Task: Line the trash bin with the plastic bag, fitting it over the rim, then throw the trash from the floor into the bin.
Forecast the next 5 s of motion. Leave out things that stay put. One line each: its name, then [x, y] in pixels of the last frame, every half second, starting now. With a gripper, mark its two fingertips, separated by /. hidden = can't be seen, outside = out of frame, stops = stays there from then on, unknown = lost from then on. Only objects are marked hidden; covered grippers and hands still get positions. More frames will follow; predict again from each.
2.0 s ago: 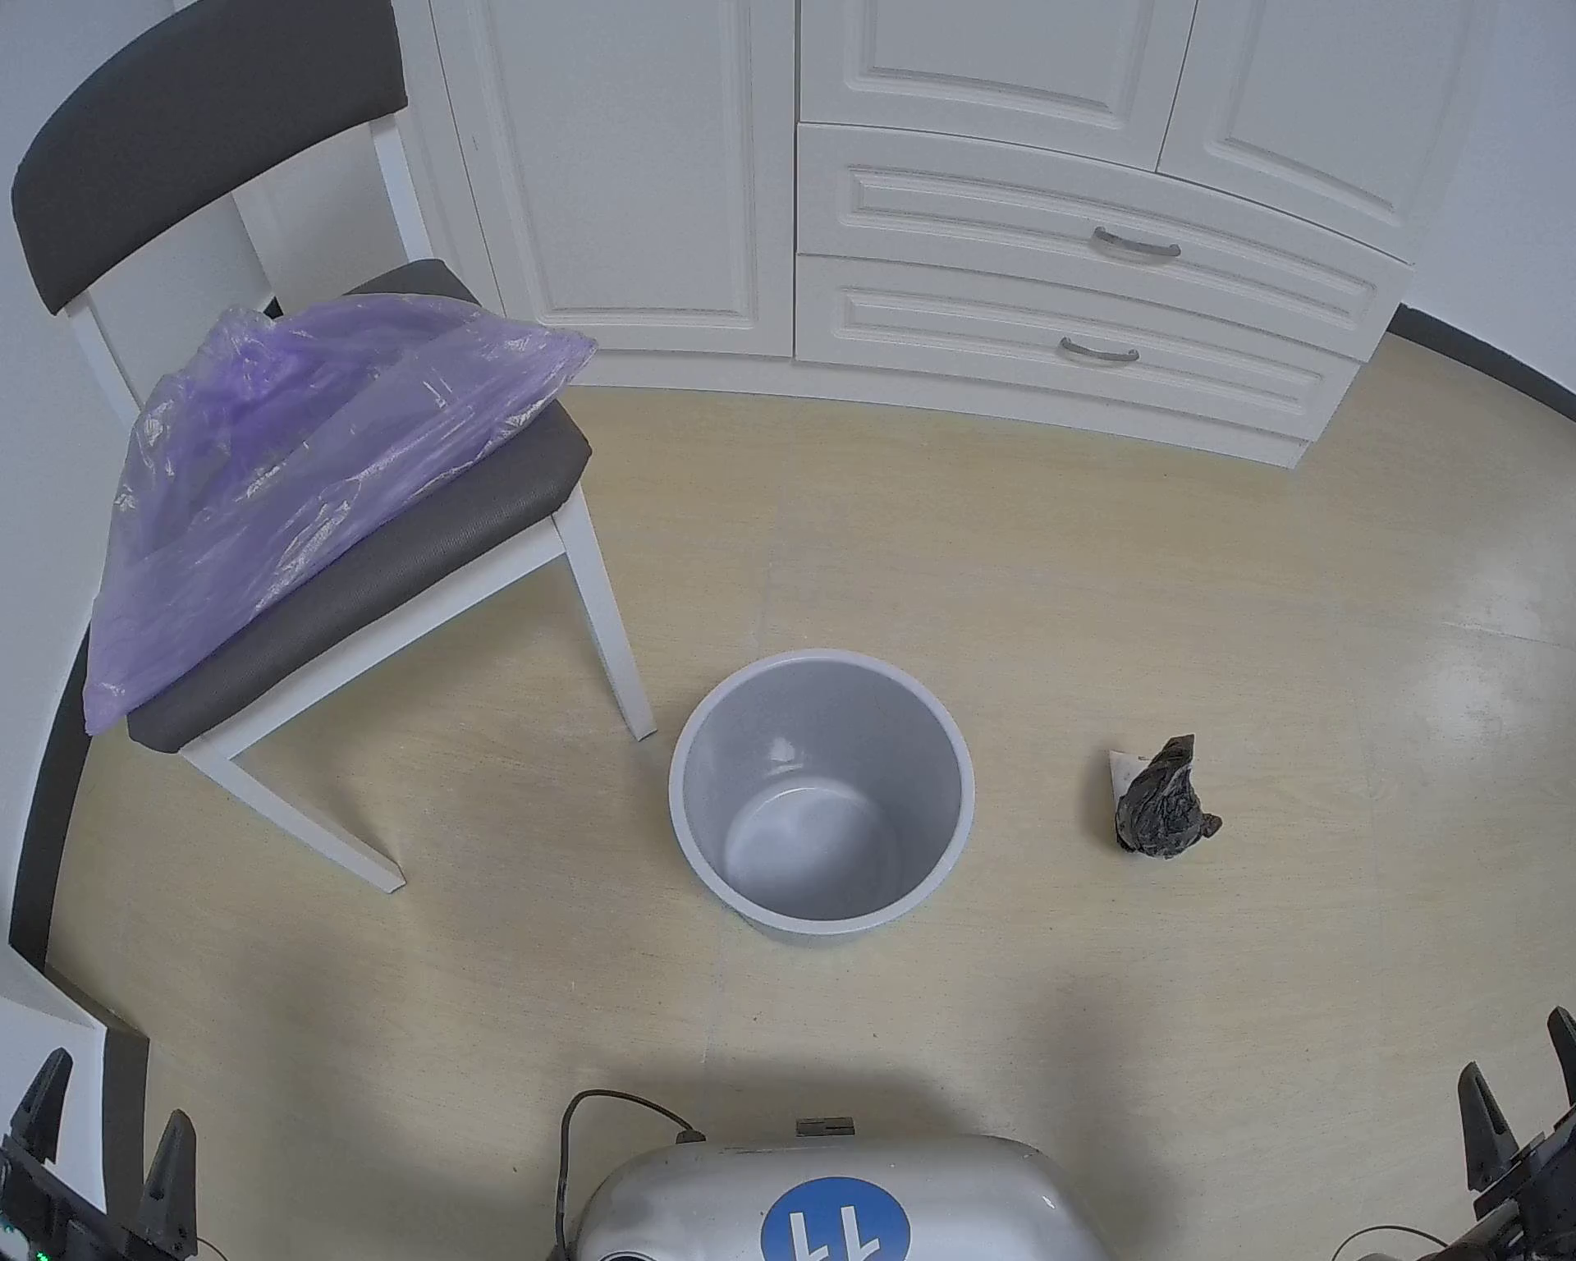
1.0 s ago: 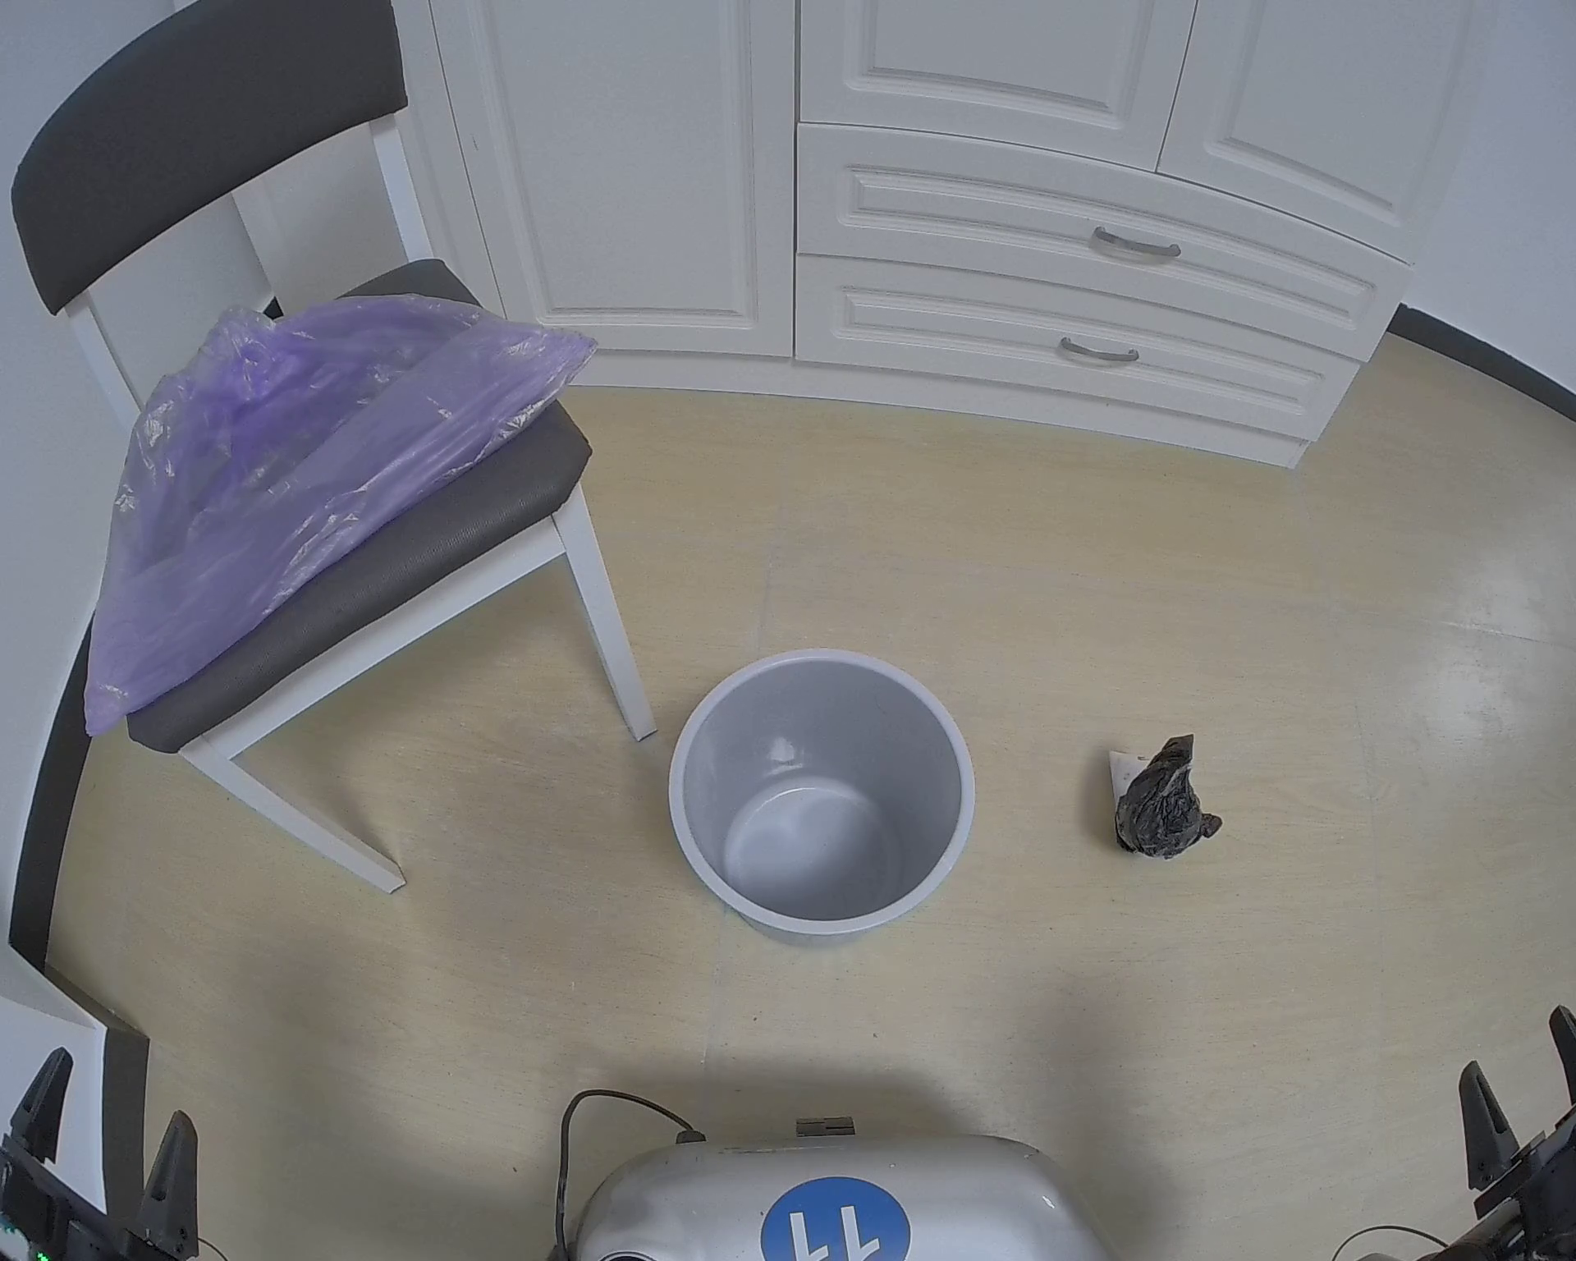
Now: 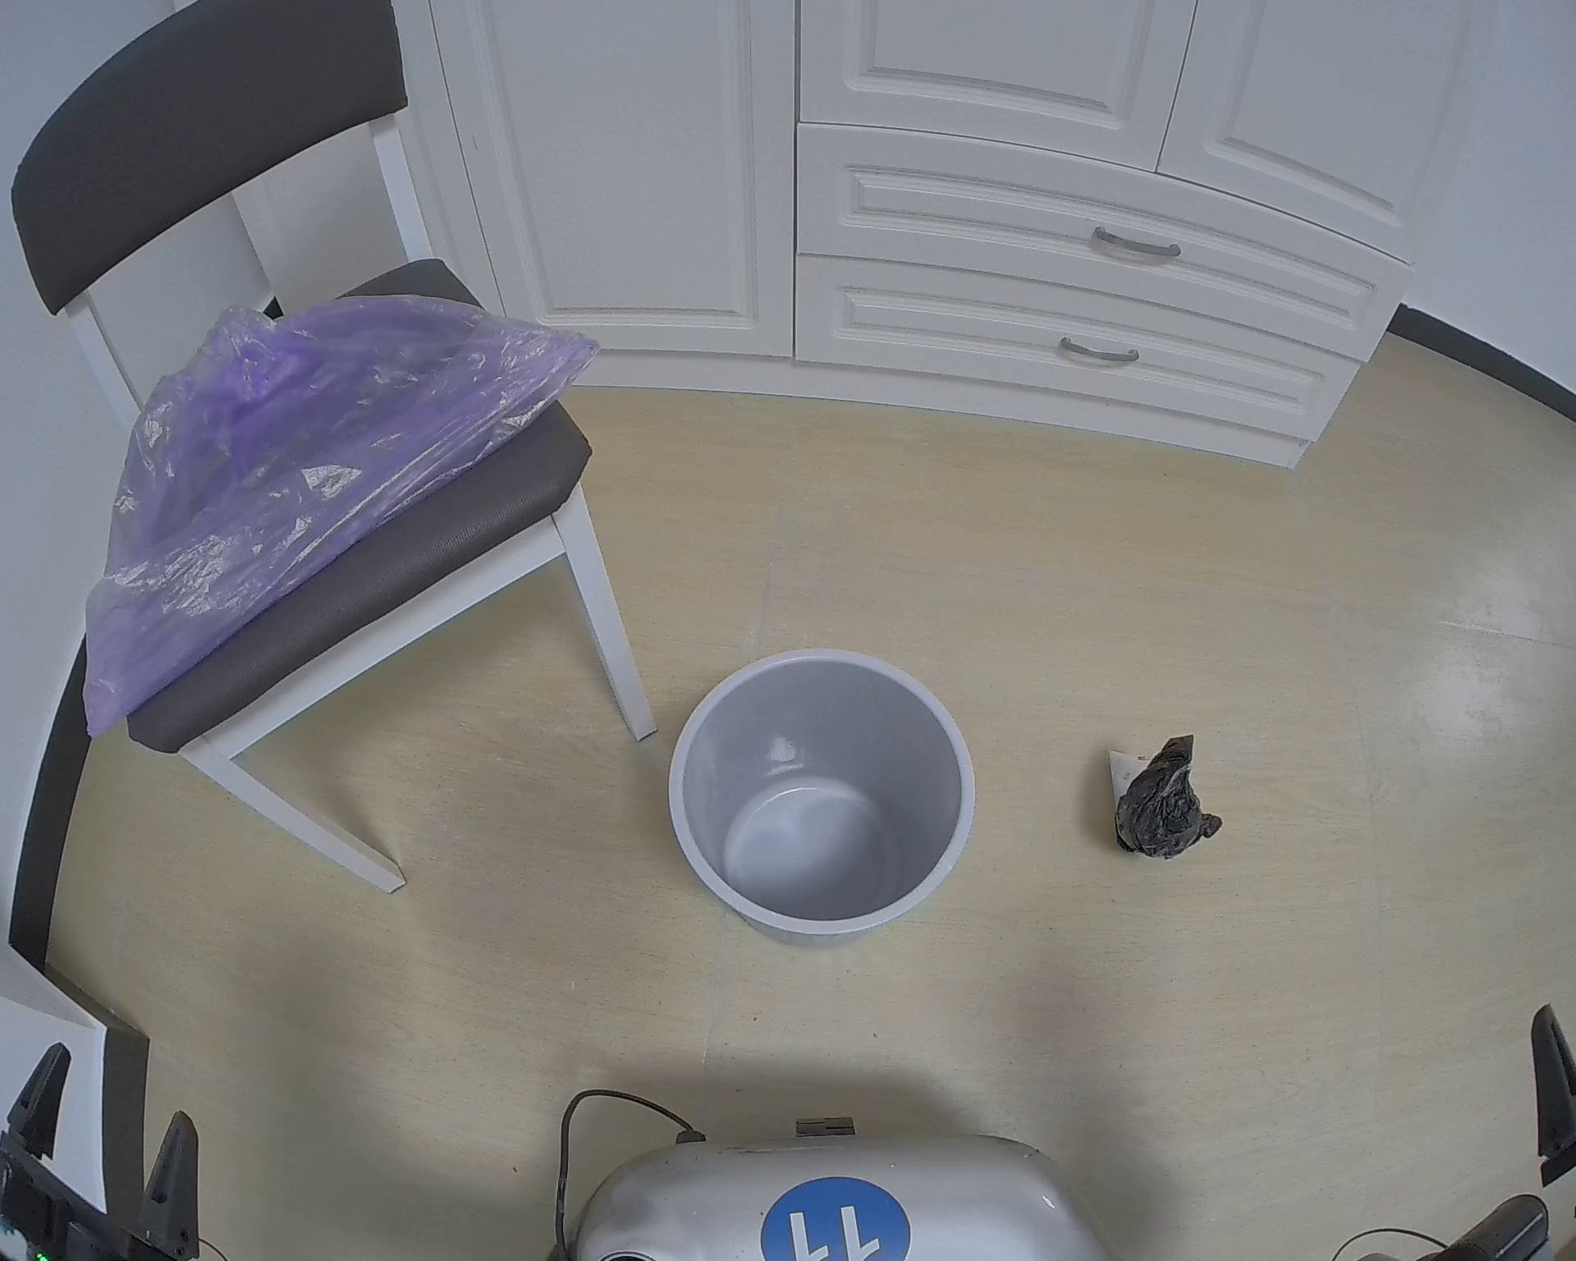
robot's left gripper: [67, 1051]/[183, 1114] [69, 1050]/[187, 1118] [41, 1023]/[145, 1089] outside/[31, 886] outside/[70, 702] [30, 632]/[129, 706] [26, 673]/[125, 732] [18, 617]/[113, 664] outside/[80, 598] [8, 648]/[106, 691] [10, 670]/[107, 705]
robot's right gripper: [1544, 1011]/outside outside outside outside [1482, 536]/[1548, 587] [1451, 542]/[1523, 593] [1453, 539]/[1524, 591] [1458, 532]/[1528, 584] stops

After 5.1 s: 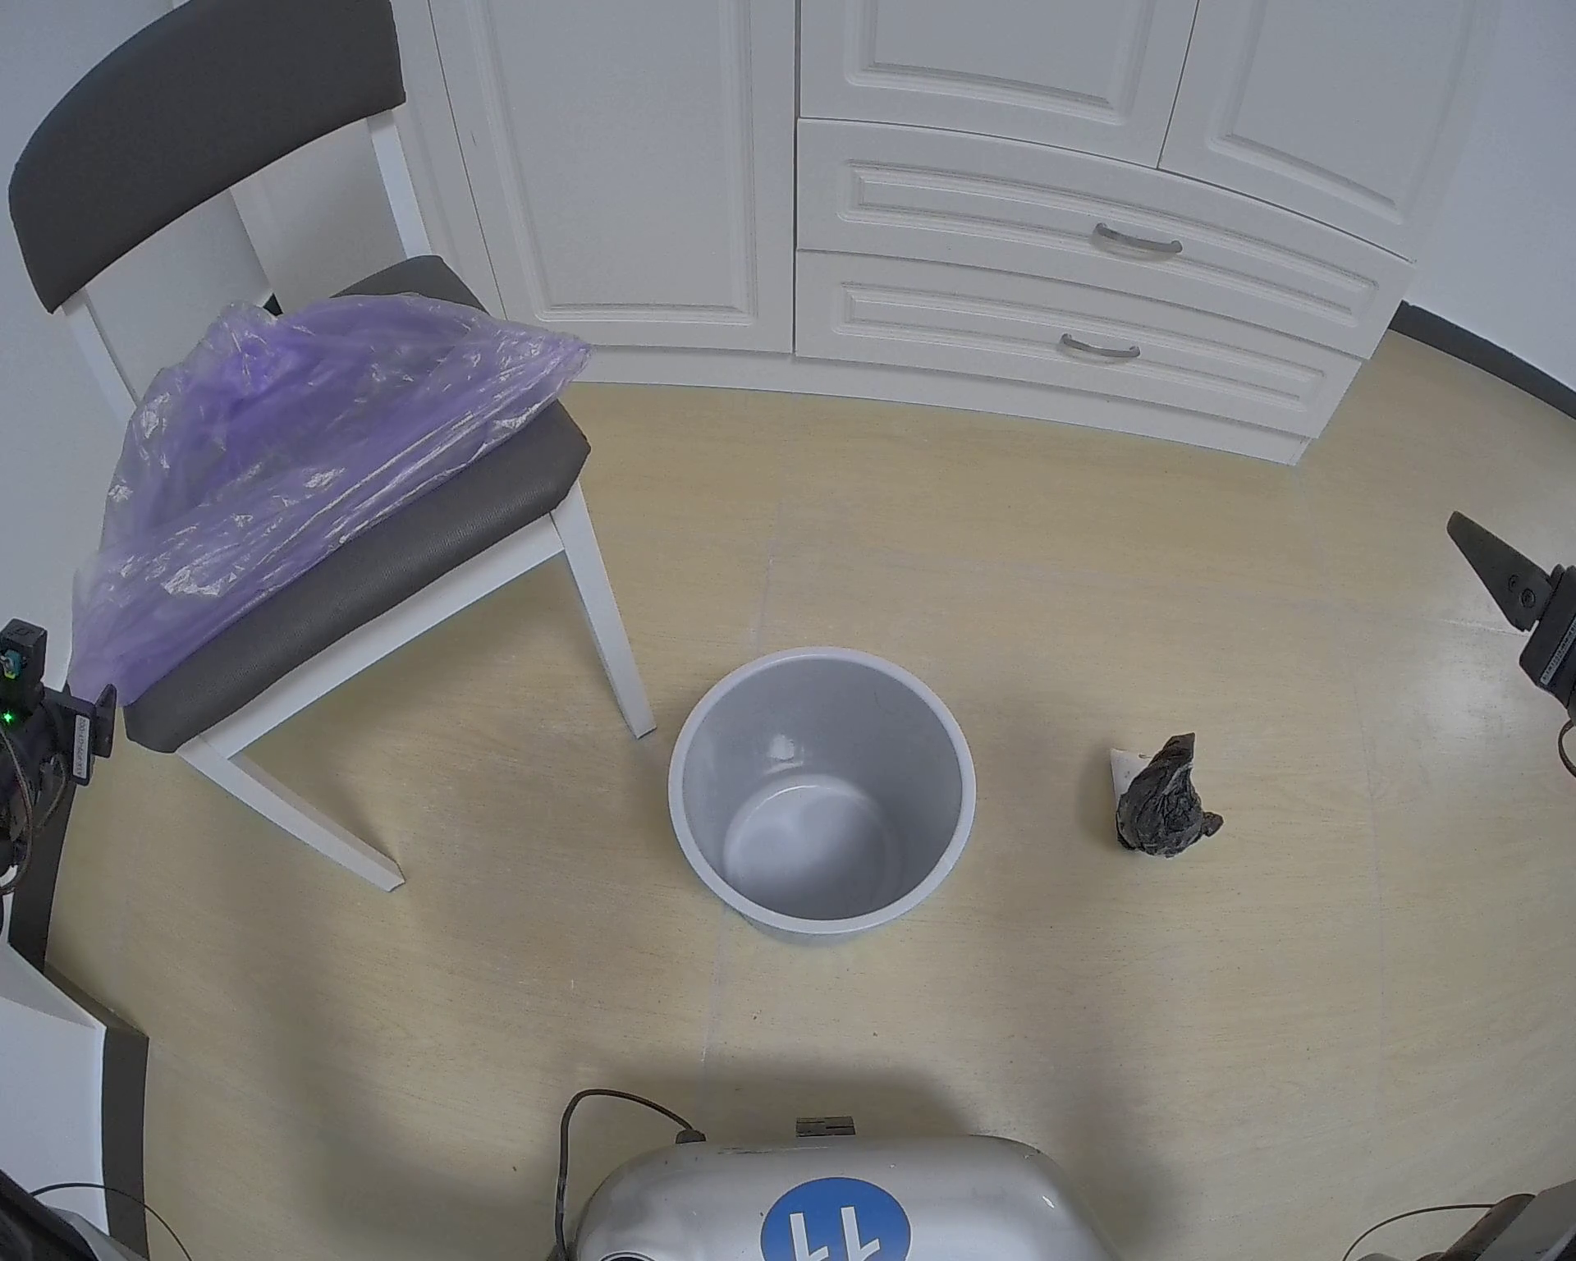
purple plastic bag: [293, 461] [293, 457] [293, 454] [293, 452] [293, 450] [293, 448] [287, 450] [287, 449] [298, 443] [325, 438] [353, 433]
robot's left gripper: [8, 663]/[105, 696] outside/[83, 631] outside/[73, 635] outside/[84, 645] [17, 666]/[111, 665] [17, 645]/[109, 641] [13, 617]/[104, 604] [63, 601]/[68, 600] [84, 582]/[90, 581] [181, 499]/[188, 498] [223, 445]/[230, 444]
robot's right gripper: [1459, 523]/[1528, 575] [1469, 515]/[1536, 569] [1476, 510]/[1542, 565] [1473, 516]/[1540, 570] [1432, 553]/[1507, 600] [1392, 578]/[1473, 619] [1388, 579]/[1470, 619] [1388, 576]/[1469, 616] [1364, 582]/[1456, 607] [1208, 577]/[1328, 584] [1100, 650]/[1245, 636]

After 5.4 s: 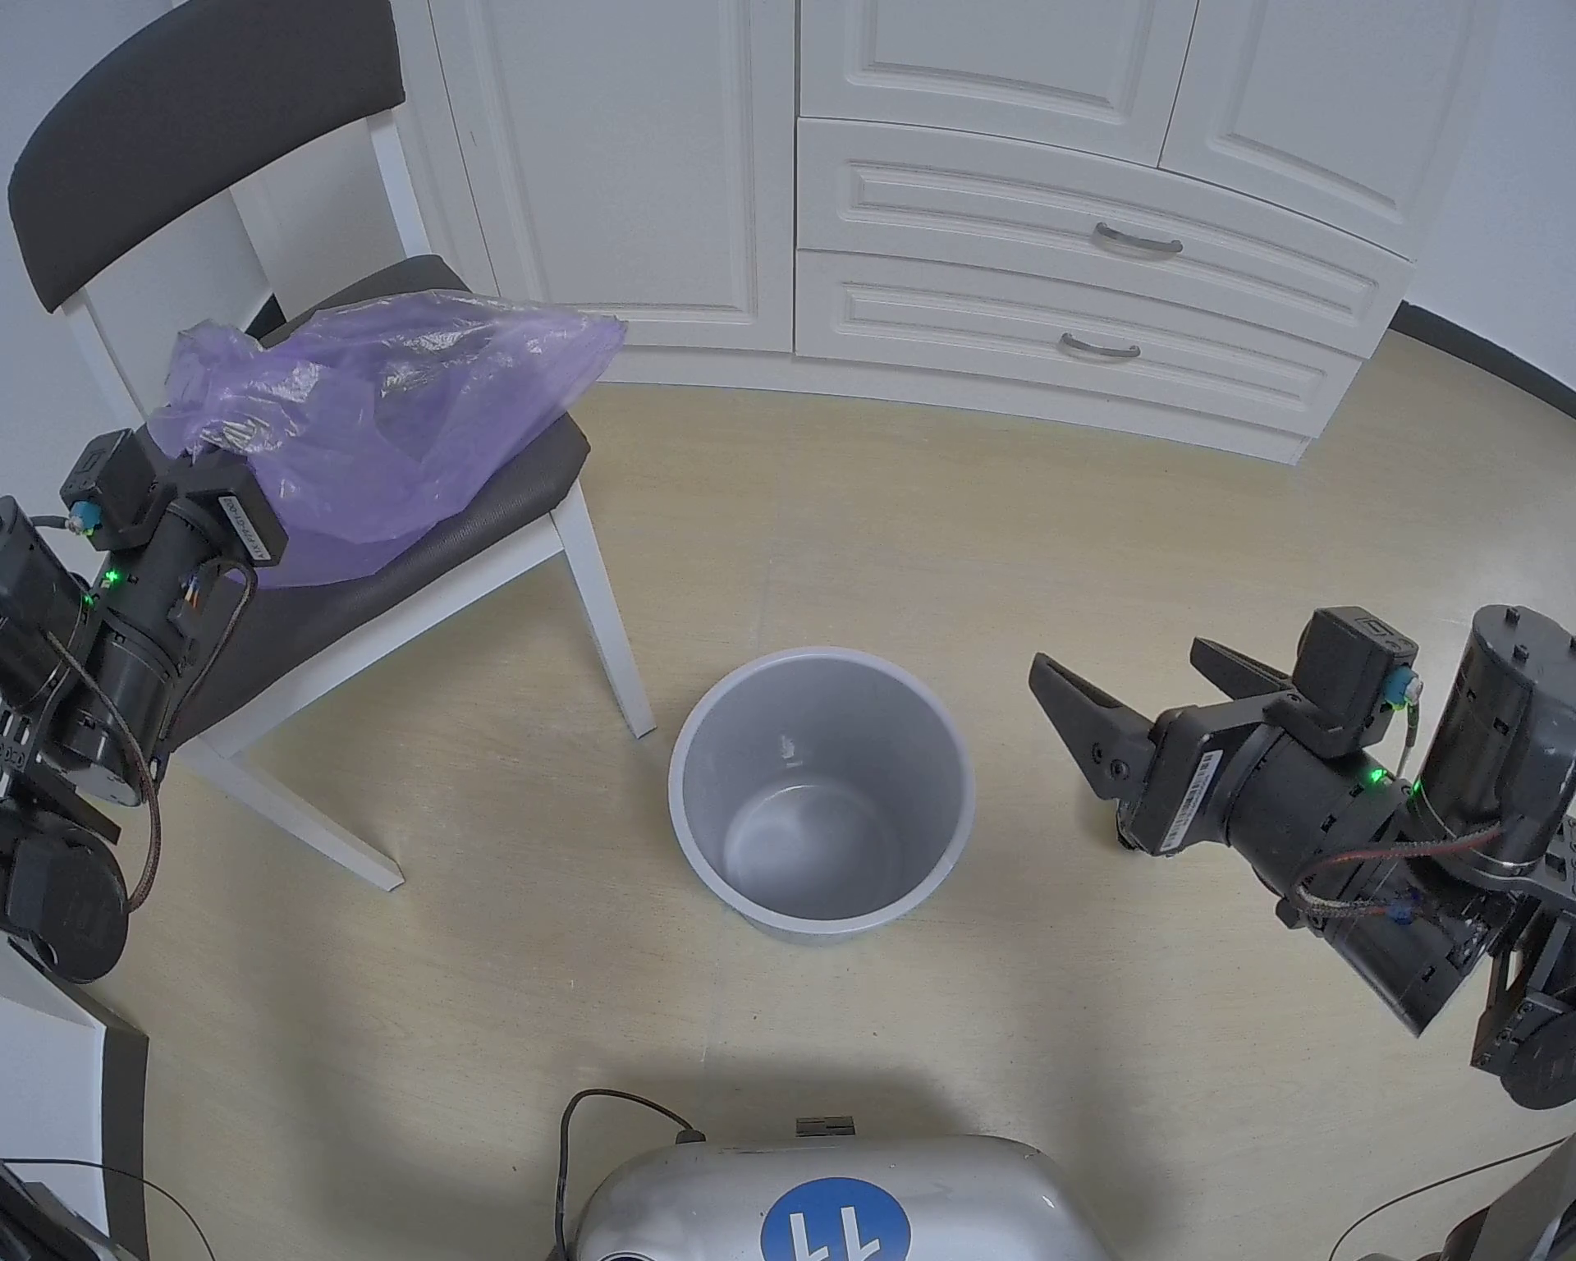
purple plastic bag: [374, 428] [408, 427] [436, 463] [472, 553] [491, 649] [458, 682] [433, 675] [409, 611] [392, 616] [375, 621] [359, 627]
robot's left gripper: [242, 408]/[250, 406] [274, 346]/[282, 344] [277, 345]/[285, 343] [296, 346]/[304, 344] [296, 348]/[305, 346] [280, 337]/[288, 335] [268, 326]/[275, 323] [234, 304]/[240, 301] [231, 306]/[238, 303] [227, 299]/[233, 296] [224, 294]/[230, 291]
robot's right gripper: [1046, 662]/[1197, 647] [926, 718]/[1090, 692] [875, 749]/[1042, 718] [835, 817]/[1002, 774] [810, 868]/[974, 819] [805, 906]/[964, 855] [753, 921]/[901, 893] [807, 896]/[948, 870] [789, 856]/[931, 845] [707, 869]/[840, 885] [676, 910]/[807, 924]

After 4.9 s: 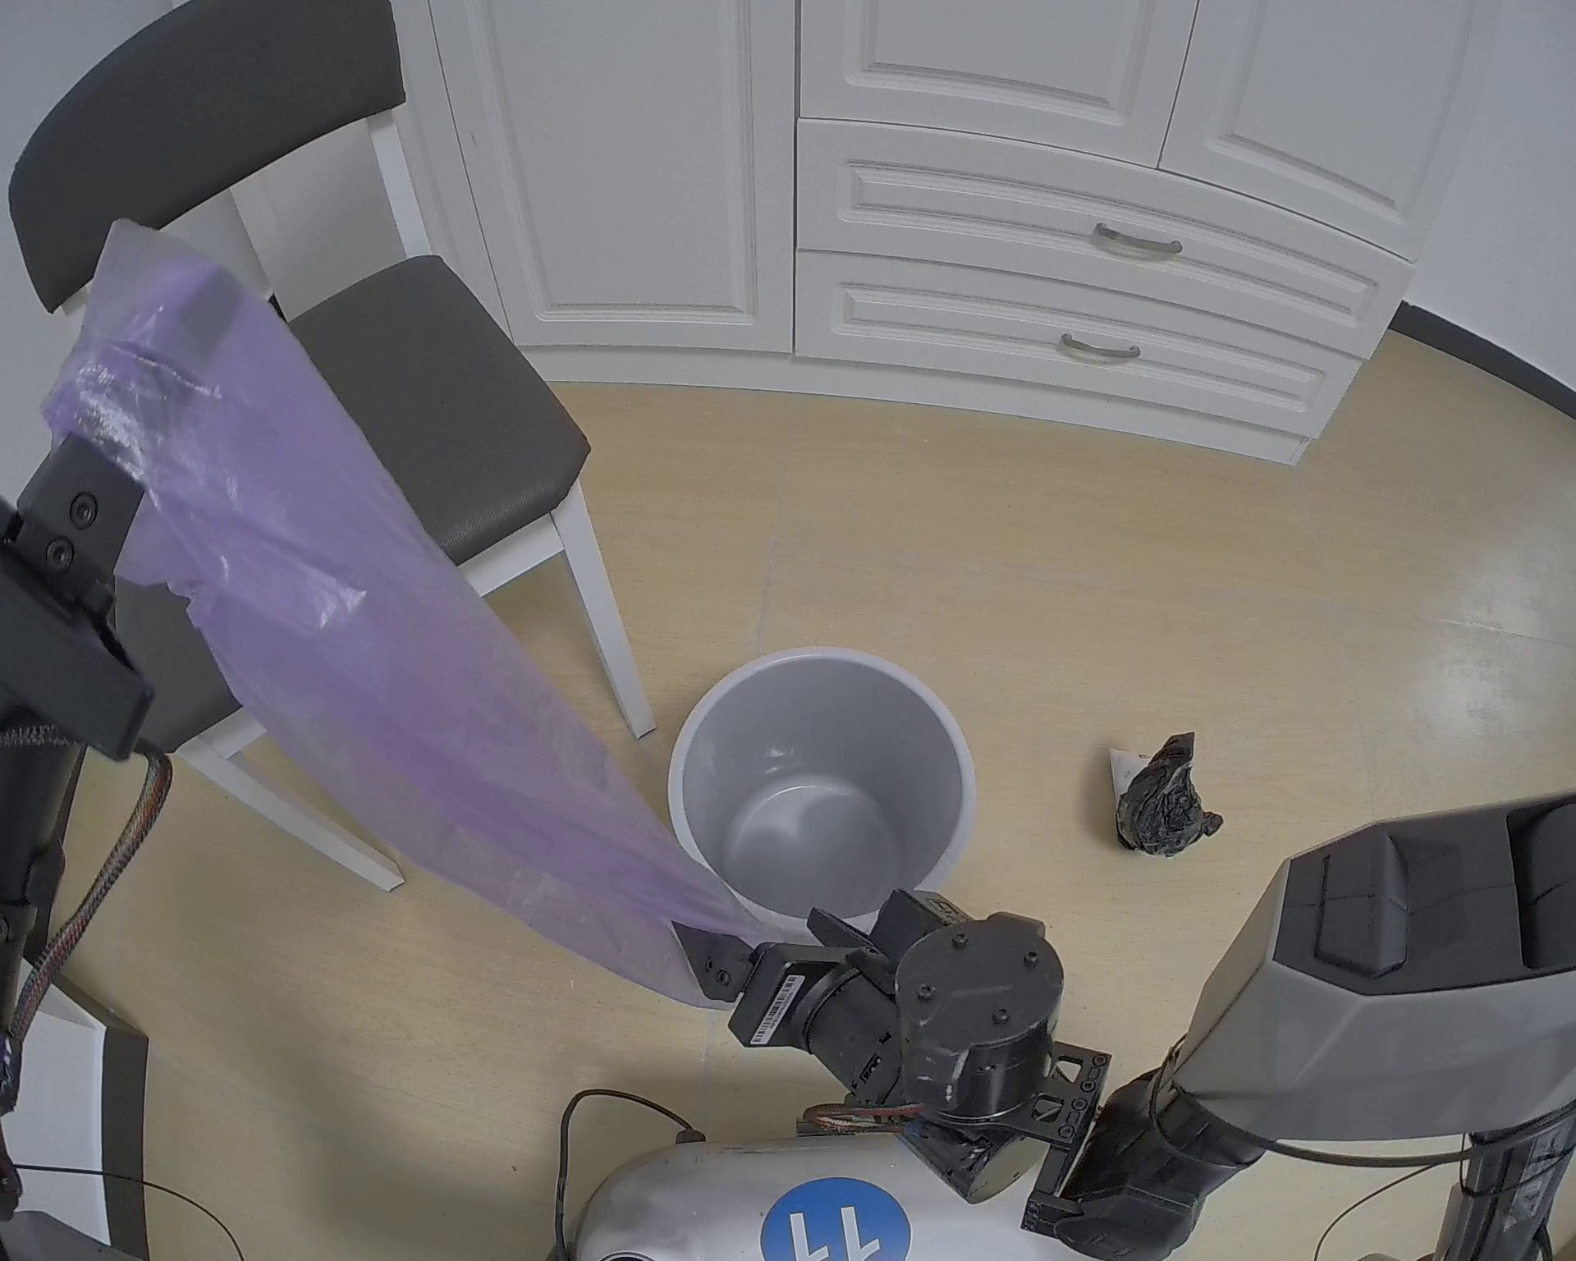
purple plastic bag: [362, 626] [351, 631] [356, 633] [388, 639] [532, 684] [676, 728] [797, 766] [826, 780] [831, 792] [825, 809] [828, 816]
robot's left gripper: [225, 298]/[231, 294] [220, 285]/[226, 281] [224, 290]/[230, 287] [225, 291]/[231, 288] [312, 436]/[320, 436] [377, 663]/[387, 668] [429, 756]/[438, 760] [431, 749]/[440, 752] [419, 760]/[427, 763] [408, 755]/[416, 758] [405, 738]/[414, 741]
robot's right gripper: [681, 900]/[812, 916] [669, 942]/[799, 951] [662, 933]/[788, 949] [722, 944]/[735, 946] [821, 829]/[828, 829] [1031, 672]/[1038, 672] [1189, 584]/[1196, 584] [1246, 662]/[1253, 660] [1260, 738]/[1267, 734] [1274, 766]/[1281, 762] [1274, 780]/[1281, 775]

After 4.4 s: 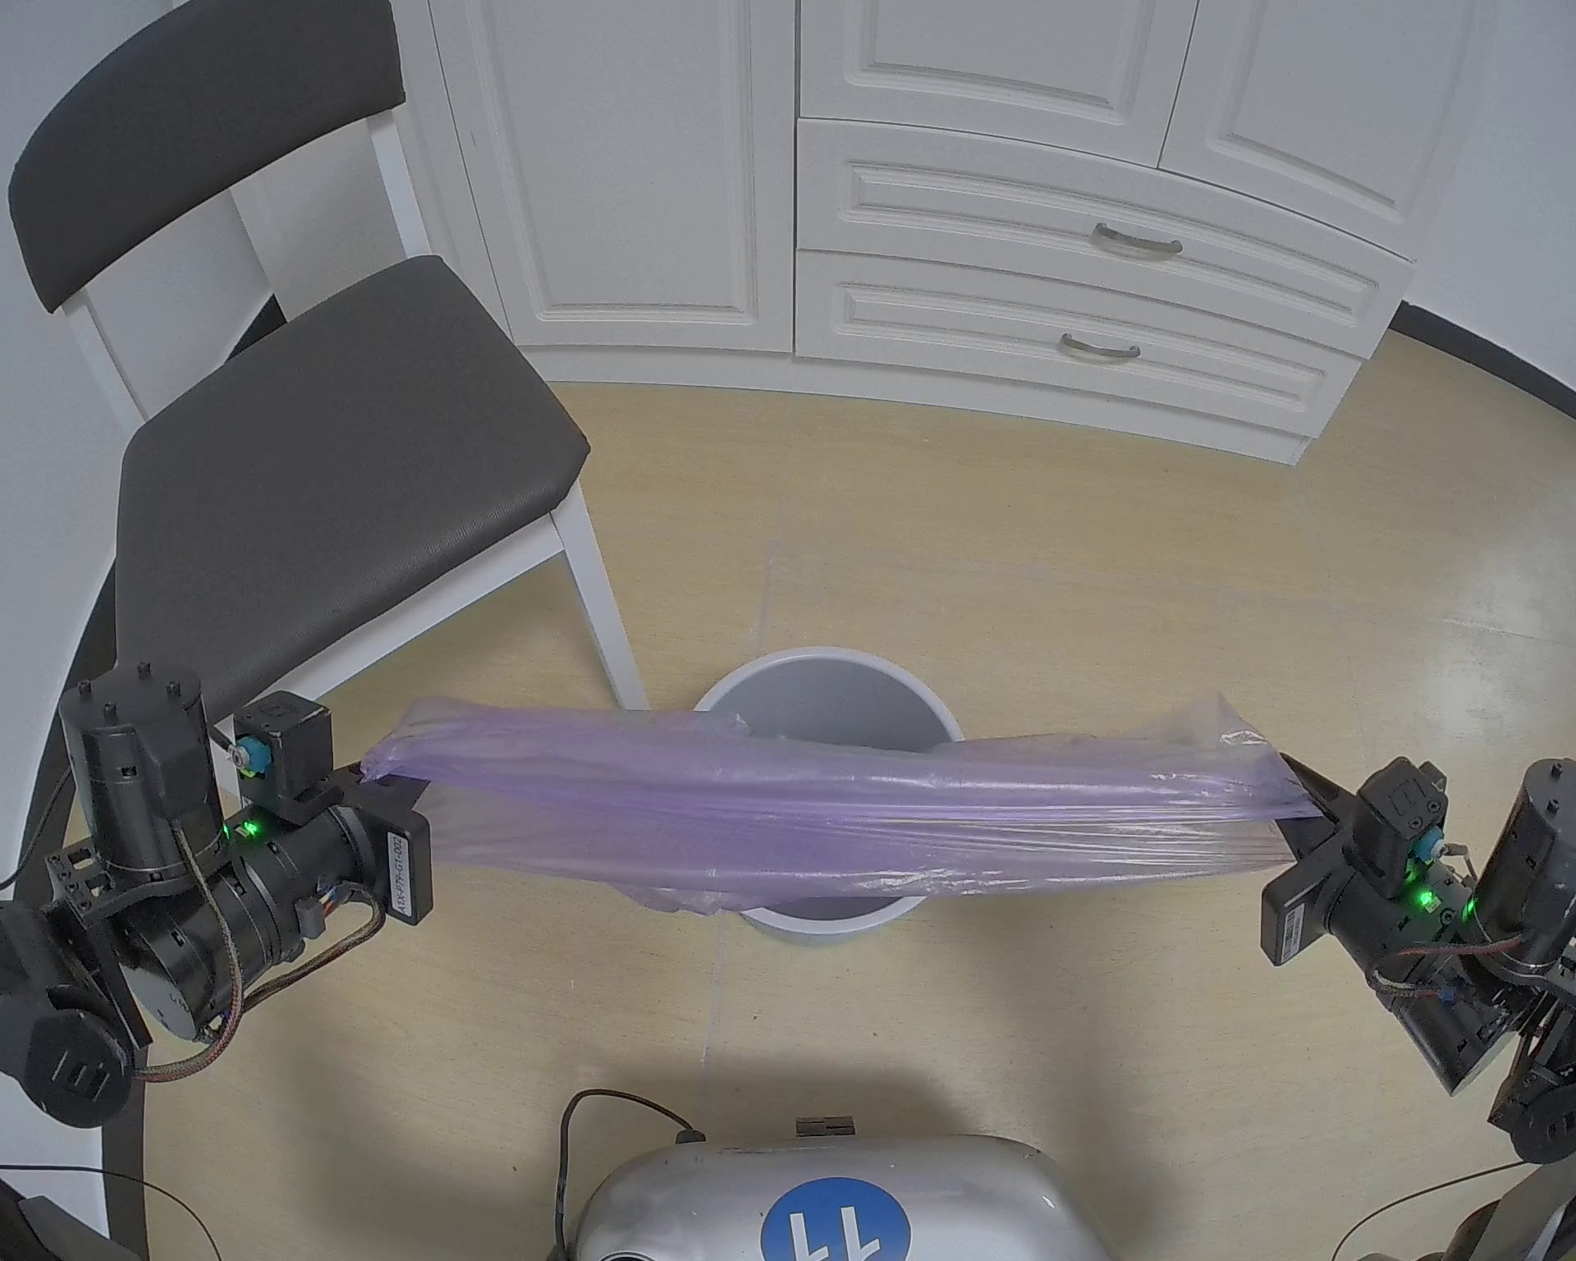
purple plastic bag: [825, 808] [828, 815] [830, 823] [845, 862] [834, 823] [845, 833] [853, 804] [841, 799] [824, 841] [806, 883] [839, 862]
robot's left gripper: [410, 757]/[418, 760] [407, 751]/[415, 754] [413, 738]/[421, 740] [425, 727]/[433, 730] [417, 685]/[425, 688] [430, 639]/[438, 641] [433, 666]/[442, 669] [408, 684]/[417, 687] [430, 732]/[438, 735] [427, 735]/[435, 738] [441, 739]/[449, 742]
robot's right gripper: [1270, 765]/[1277, 761] [1274, 777]/[1281, 773] [1276, 785]/[1283, 780] [1265, 814]/[1272, 808] [1260, 809]/[1267, 804] [1270, 789]/[1277, 783] [1300, 797]/[1308, 791] [1295, 848]/[1302, 841] [1258, 910]/[1263, 904] [1215, 963]/[1220, 957] [1221, 905]/[1227, 901]

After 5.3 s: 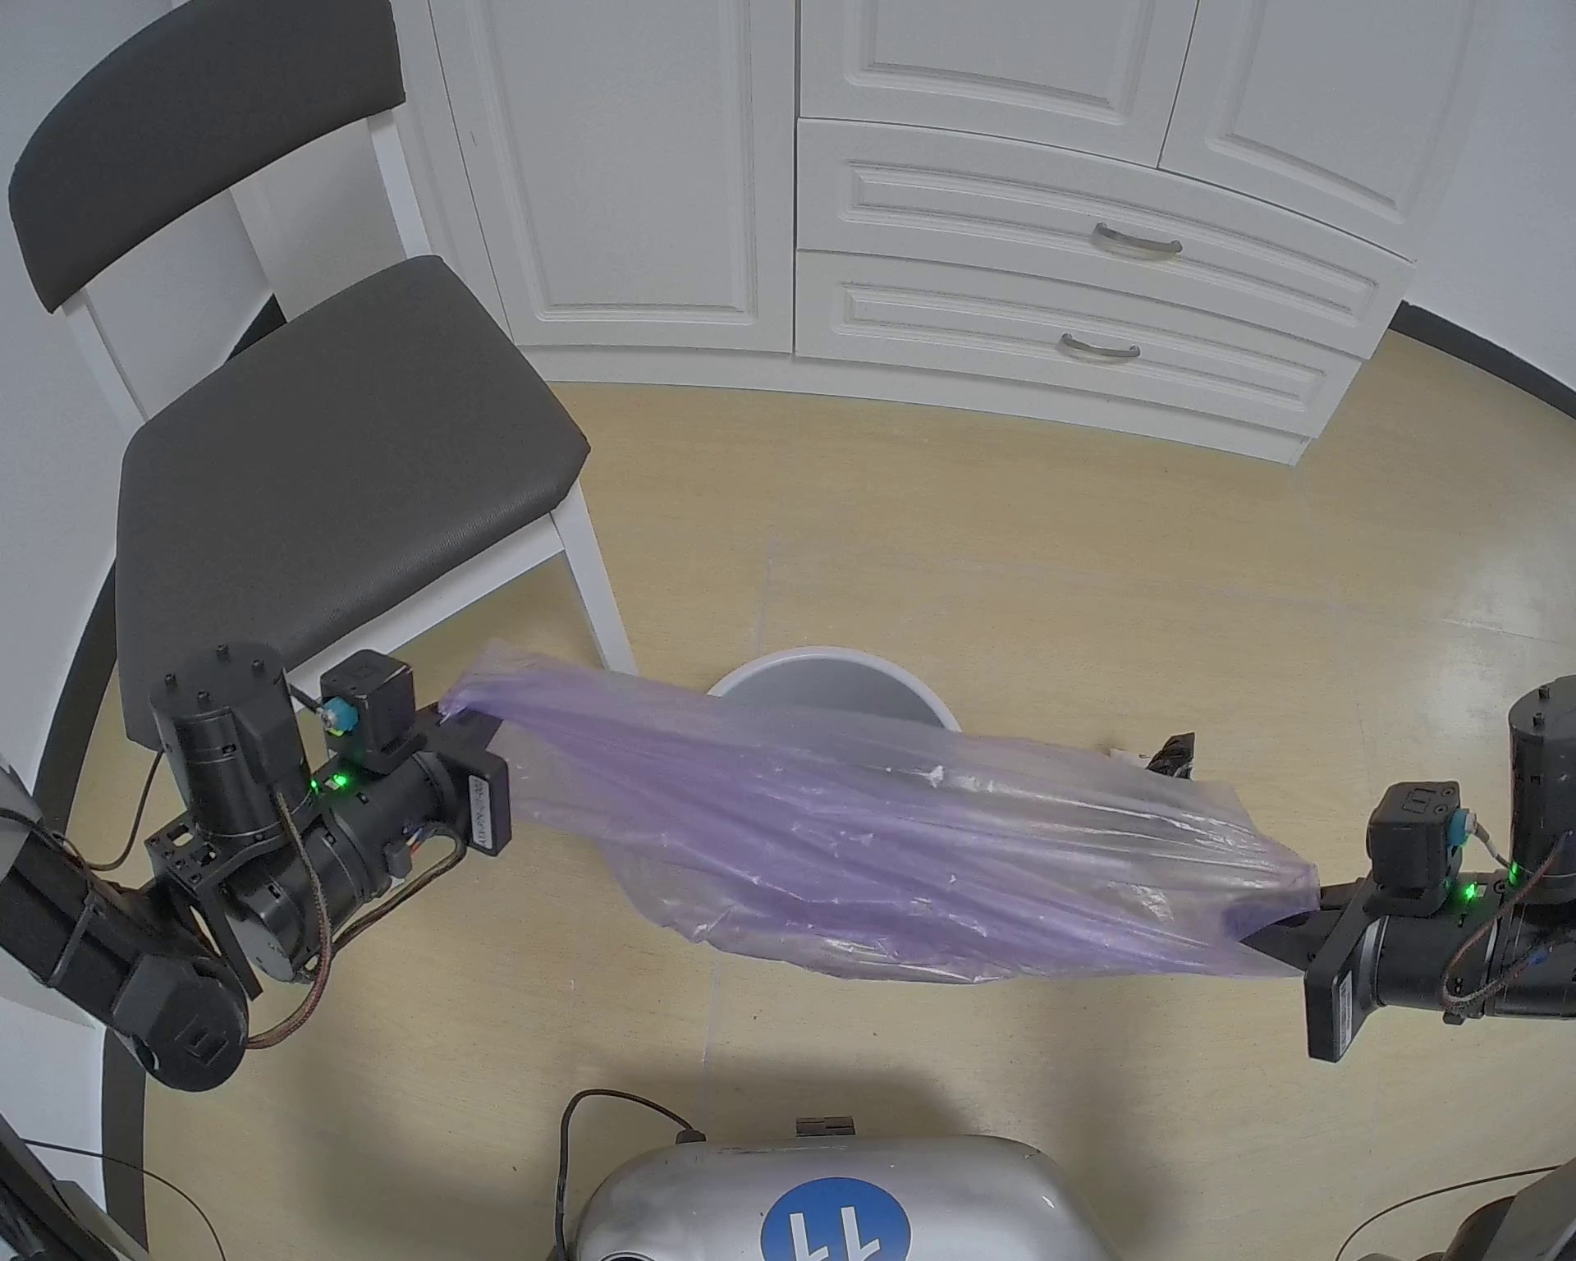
purple plastic bag: [867, 840] [921, 859] [872, 845] [866, 829] [858, 819] [851, 808] [854, 808] [848, 813] [840, 823] [833, 845] [830, 884]
robot's left gripper: [494, 693]/[501, 696] [667, 668]/[676, 672] [817, 649]/[828, 653] [853, 654]/[863, 657] [837, 667]/[846, 670] [820, 664]/[828, 666] [736, 675]/[743, 675] [609, 683]/[615, 684] [566, 718]/[572, 720] [563, 796]/[569, 799] [556, 850]/[562, 854]
robot's right gripper: [1233, 917]/[1238, 911] [1107, 820]/[1114, 815] [957, 812]/[965, 808] [921, 766]/[929, 763] [913, 769]/[920, 767] [923, 765]/[929, 764] [955, 761]/[961, 760] [1066, 777]/[1072, 775] [1119, 837]/[1124, 834] [1130, 907]/[1135, 902] [1122, 949]/[1126, 944]

